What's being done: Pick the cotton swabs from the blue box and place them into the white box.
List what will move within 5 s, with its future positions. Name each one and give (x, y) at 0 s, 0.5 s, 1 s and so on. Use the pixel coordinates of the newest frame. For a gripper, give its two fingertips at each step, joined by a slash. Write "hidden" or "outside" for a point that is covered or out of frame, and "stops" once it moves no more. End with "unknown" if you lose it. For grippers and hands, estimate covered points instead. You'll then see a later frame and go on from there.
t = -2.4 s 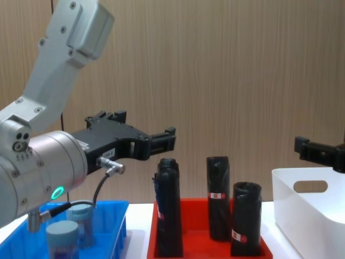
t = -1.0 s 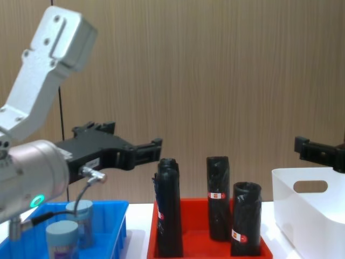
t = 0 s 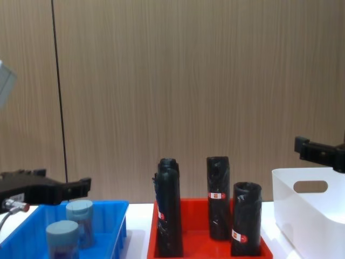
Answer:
cotton swab jar with blue lid: (64, 246) (64, 246) (64, 246) (64, 246) (64, 246) (63, 244) (67, 220) (80, 197) (105, 179) (127, 180) (149, 180)
left gripper: (87, 183)/(43, 174) (71, 207)/(27, 202) (78, 226)/(36, 222) (82, 236)/(40, 230) (84, 242)/(45, 236) (79, 241)/(49, 236) (82, 216)/(51, 210) (95, 192)/(64, 185) (119, 173)/(90, 165) (138, 173)/(111, 164) (158, 173)/(133, 162)

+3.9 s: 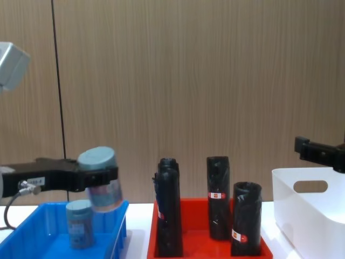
cotton swab jar with blue lid: (101, 179) (123, 180) (145, 180) (167, 180) (168, 182) (169, 183) stops
left gripper: (115, 173)/(85, 166) (134, 173)/(107, 164) (154, 173)/(129, 162) (174, 173)/(151, 161) (174, 174)/(152, 162) stops
right gripper: (298, 144)/(344, 135) (298, 144)/(344, 135) (298, 144)/(344, 135) (298, 144)/(344, 135) (283, 151)/(326, 139) (267, 158)/(308, 143) (244, 179)/(279, 160) (216, 205)/(247, 179) (188, 215)/(219, 188) (173, 217)/(202, 190) (161, 217)/(188, 192)

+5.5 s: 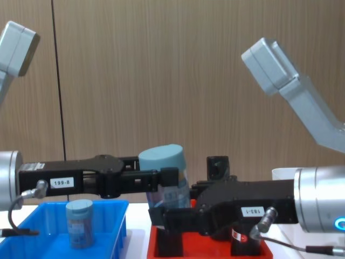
cotton swab jar with blue lid: (165, 186) (171, 181) (183, 172) (247, 146) (306, 132) (334, 146) (340, 194) hidden hidden hidden hidden
left gripper: (176, 176)/(153, 163) (176, 179)/(156, 163) (177, 180)/(158, 163) (177, 180)/(158, 163) (177, 180)/(158, 163) (177, 180)/(158, 163) (177, 180)/(158, 163) (177, 180)/(158, 163) (186, 181)/(160, 163) (191, 178)/(159, 160) (192, 171)/(154, 153)
right gripper: (151, 216)/(172, 195) (157, 210)/(178, 191) (169, 201)/(191, 183) (233, 172)/(256, 158) (290, 155)/(317, 144) (320, 166)/(344, 156) (330, 187)/(344, 175) (330, 189)/(344, 178) (320, 185)/(344, 174) (309, 176)/(344, 165) (299, 161)/(344, 151)

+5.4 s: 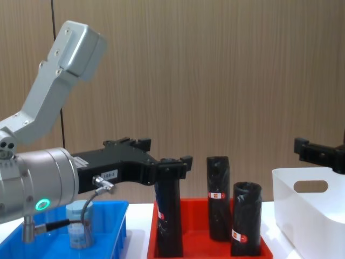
black garbage bag roll: (246, 228) (246, 228) (246, 228) (246, 228) (246, 228) (246, 228) (246, 228) (246, 228) (247, 228) (247, 227) (246, 210)
left gripper: (189, 162)/(148, 144) (182, 149)/(138, 132) (176, 136)/(127, 120) (173, 131)/(123, 115) stops
right gripper: (297, 145)/(344, 136) (297, 145)/(344, 136) (297, 144)/(344, 135) (290, 153)/(336, 143) (277, 167)/(321, 155) (264, 182)/(305, 168) (248, 193)/(287, 177) (236, 196)/(273, 181) (231, 199)/(261, 185) (229, 205)/(250, 192) (232, 182)/(251, 172)

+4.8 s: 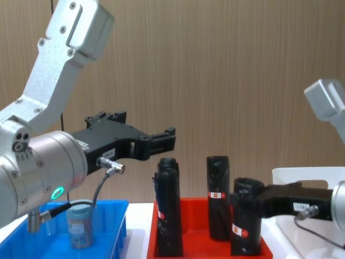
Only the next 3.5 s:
black garbage bag roll: (246, 224) (246, 188) (274, 136) (319, 124) (341, 147) (344, 192) (344, 220) (341, 212)
right gripper: (230, 200)/(250, 189) (234, 155)/(252, 146) (264, 101)/(284, 94) (307, 91)/(328, 84) (333, 115)/(344, 109) (339, 139)/(344, 130) (334, 142)/(344, 133) (332, 144)/(344, 135)

